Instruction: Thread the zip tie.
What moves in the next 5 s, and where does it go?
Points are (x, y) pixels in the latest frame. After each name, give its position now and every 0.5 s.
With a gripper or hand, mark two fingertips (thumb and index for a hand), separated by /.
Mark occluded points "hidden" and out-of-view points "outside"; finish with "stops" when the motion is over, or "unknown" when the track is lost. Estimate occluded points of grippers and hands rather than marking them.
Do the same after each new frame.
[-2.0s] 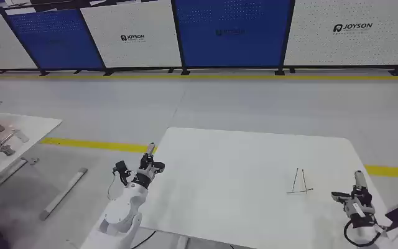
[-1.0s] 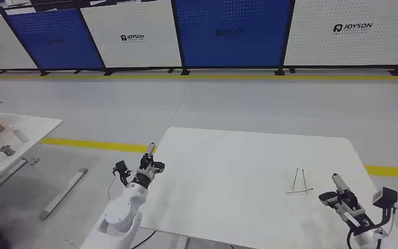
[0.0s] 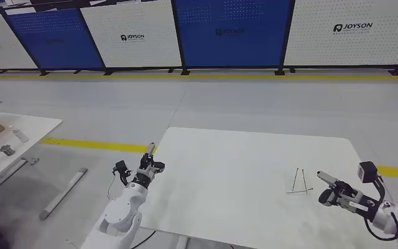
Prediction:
robot's right gripper: (319, 173)/(320, 195) (321, 173)/(322, 194) (297, 182)/(305, 201) (303, 182)/(308, 200) (324, 170)/(328, 194) (327, 168)/(333, 191) (309, 174)/(323, 193) (308, 171)/(323, 192) (304, 173)/(319, 194) (306, 175)/(323, 195) (307, 183)/(319, 196)

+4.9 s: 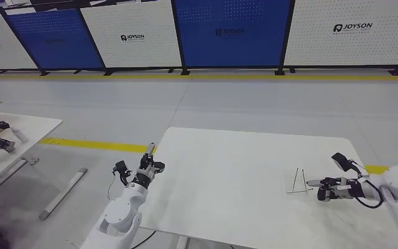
black zip tie: (300, 191) (300, 191) (300, 191) (299, 190) (301, 188) (303, 185) (303, 183) (298, 182) (295, 184) (294, 177) (292, 180)
robot's right gripper: (307, 181)/(319, 196) (307, 181)/(318, 193) (306, 183)/(316, 193) (310, 187)/(311, 188) (313, 186)/(313, 186) (317, 183)/(317, 183) (317, 183)/(317, 183) (310, 183)/(310, 183) (308, 184)/(308, 184) (307, 177)/(307, 177) (305, 179)/(305, 179)

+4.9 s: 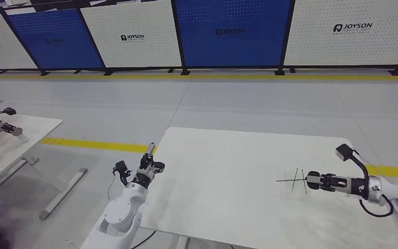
black zip tie: (292, 180) (291, 178) (288, 174) (281, 175) (275, 177) (267, 178) (259, 176) (256, 176) (256, 176) (253, 173) (250, 171)
robot's left gripper: (160, 163)/(152, 142) (160, 163)/(152, 142) (160, 163)/(152, 142) (160, 163)/(152, 142) (160, 163)/(152, 142) (160, 163)/(152, 142) (160, 163)/(152, 142) (162, 163)/(154, 140) (178, 167)/(180, 143) (180, 170)/(183, 145) (199, 181)/(199, 152)
robot's right gripper: (305, 179)/(305, 179) (304, 177)/(304, 177) (301, 172)/(301, 172) (299, 172)/(299, 172) (285, 177)/(285, 177) (284, 175)/(284, 175) (270, 174)/(270, 173) (267, 172)/(267, 172) (267, 172)/(267, 172) (267, 173)/(267, 172) (259, 166)/(259, 166)

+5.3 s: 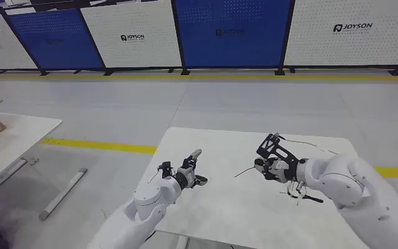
black zip tie: (246, 171) (241, 169) (239, 172) (236, 172) (235, 172) (234, 172) (233, 172) (229, 171) (226, 169) stops
robot's left gripper: (203, 178)/(200, 148) (212, 185)/(207, 152) (219, 184)/(212, 150) (231, 191)/(221, 153) (234, 192)/(223, 155) (237, 181)/(232, 167) (235, 174)/(235, 174) (229, 170)/(229, 169) (225, 165)/(225, 165) stops
robot's right gripper: (254, 166)/(254, 166) (248, 166)/(248, 166) (244, 168)/(245, 168) (239, 169)/(239, 169) (239, 169)/(239, 169) (239, 169)/(239, 169) (239, 169)/(239, 169) (239, 178)/(254, 154) (243, 179)/(262, 161) (248, 176)/(262, 164) (251, 171)/(259, 172)

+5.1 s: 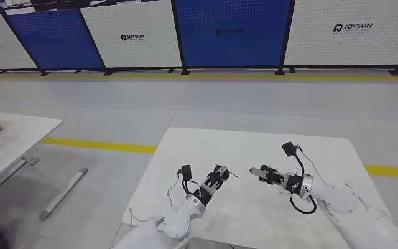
black zip tie: (226, 171) (225, 169) (226, 171) (225, 170) (227, 172) (227, 171) (226, 171) (227, 172) (228, 173) (230, 176) (231, 182)
robot's left gripper: (226, 166)/(226, 166) (223, 165)/(224, 164) (225, 167)/(225, 167) (224, 166)/(224, 165) (227, 168)/(227, 168) (225, 167)/(225, 167) (225, 167)/(225, 167) (226, 172)/(227, 164) (223, 180)/(225, 162) (220, 188)/(227, 171) (220, 188)/(227, 171)
robot's right gripper: (251, 170)/(258, 172) (257, 166)/(259, 174) (247, 168)/(246, 179) (245, 169)/(242, 182) (245, 168)/(241, 182) (237, 172)/(237, 180) (235, 175)/(235, 178) (236, 176)/(236, 176) (236, 176)/(236, 176) (236, 177)/(236, 177) (239, 186)/(239, 187)

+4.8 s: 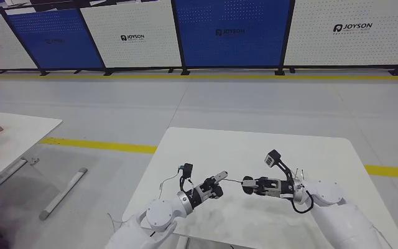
black zip tie: (233, 181) (229, 184) (228, 180) (227, 179) (227, 179) (226, 179) (226, 178) stops
robot's left gripper: (220, 188)/(227, 171) (220, 188)/(227, 171) (221, 187)/(226, 170) (221, 185)/(225, 166) (222, 183)/(225, 165) (227, 173)/(227, 173) (227, 178)/(228, 172) (227, 175)/(228, 174) stops
robot's right gripper: (241, 183)/(241, 183) (239, 186)/(239, 187) (236, 181)/(236, 181) (236, 181)/(236, 181) (236, 181)/(236, 181) (236, 181)/(236, 181) (236, 181)/(236, 181) (236, 181)/(236, 181) (235, 181)/(235, 181) (246, 171)/(244, 184) (252, 170)/(248, 184)

